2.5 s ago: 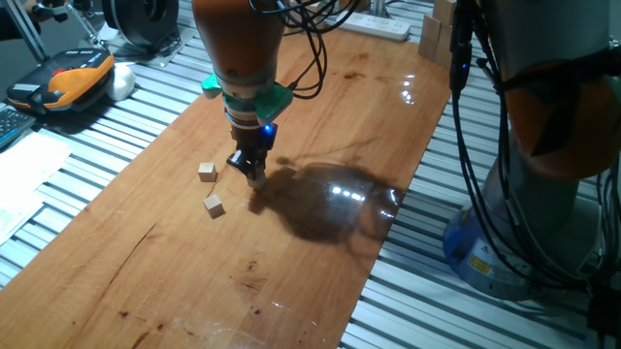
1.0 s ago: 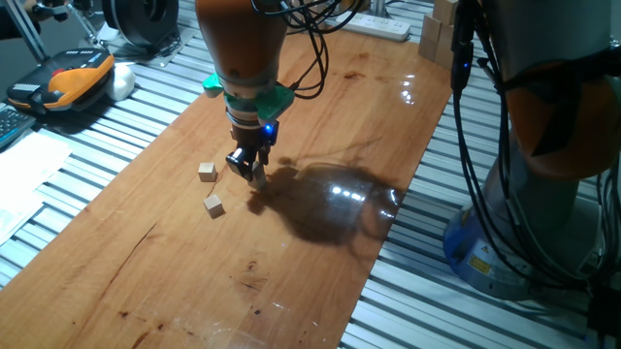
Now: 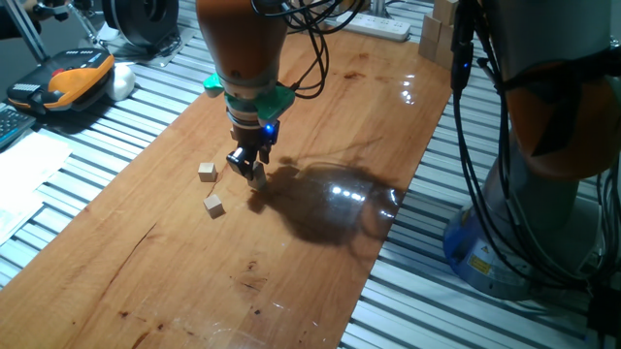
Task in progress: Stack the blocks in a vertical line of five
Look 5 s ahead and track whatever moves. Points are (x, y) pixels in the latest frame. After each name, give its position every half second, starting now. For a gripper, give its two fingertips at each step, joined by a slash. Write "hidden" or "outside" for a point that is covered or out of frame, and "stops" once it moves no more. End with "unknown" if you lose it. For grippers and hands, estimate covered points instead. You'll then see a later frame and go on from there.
gripper: (249, 176)/(263, 162) (249, 175)/(263, 161) (249, 175)/(263, 161) (249, 175)/(263, 161) (249, 174)/(263, 160) (248, 175)/(262, 161) (247, 174)/(261, 160) (243, 171)/(258, 157) (237, 161)/(252, 148) (223, 170)/(240, 157) (212, 178)/(231, 165)

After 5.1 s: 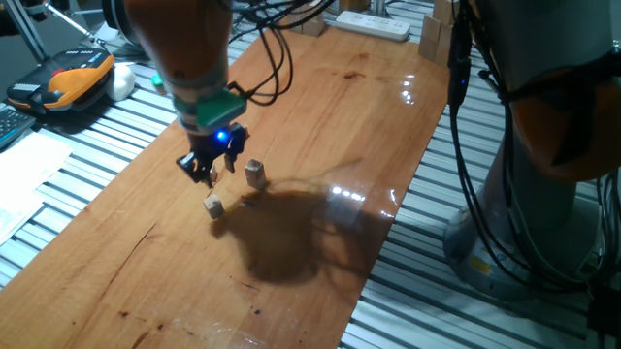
gripper: (210, 181)/(230, 168) (206, 192)/(226, 180) (206, 198)/(226, 185) (204, 196)/(224, 184) (207, 196)/(222, 187) (208, 191)/(220, 184) (214, 186)/(214, 186) (215, 185)/(215, 185) (215, 185)/(215, 185) (216, 185)/(216, 185) (209, 189)/(212, 187)

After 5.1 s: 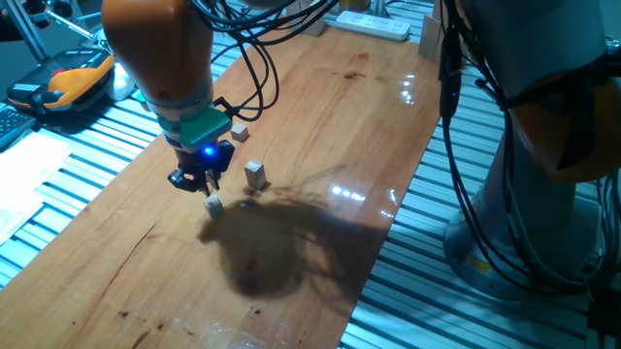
gripper: (207, 190)/(213, 186) (202, 194)/(216, 185) (194, 200)/(221, 182) (199, 203)/(219, 190) (199, 203)/(219, 191) (200, 205)/(220, 192) (201, 207)/(221, 195) stops

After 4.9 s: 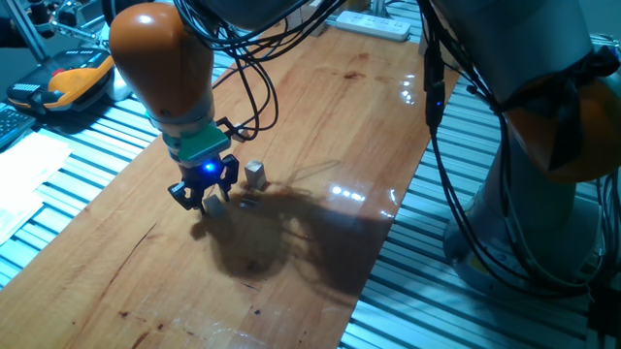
small wooden cube: (213, 207) (213, 207) (214, 207) (215, 206) (216, 202) (217, 192) (225, 179) (233, 172) (241, 165) (249, 159) (251, 156)
gripper: (203, 209)/(223, 198) (203, 211)/(224, 199) (204, 211)/(224, 199) (208, 209)/(221, 202) (208, 207)/(220, 200) (210, 198)/(221, 190) (222, 181)/(232, 172) (231, 175)/(240, 167) (237, 170)/(247, 162) (245, 166)/(254, 157) (248, 160)/(256, 152)

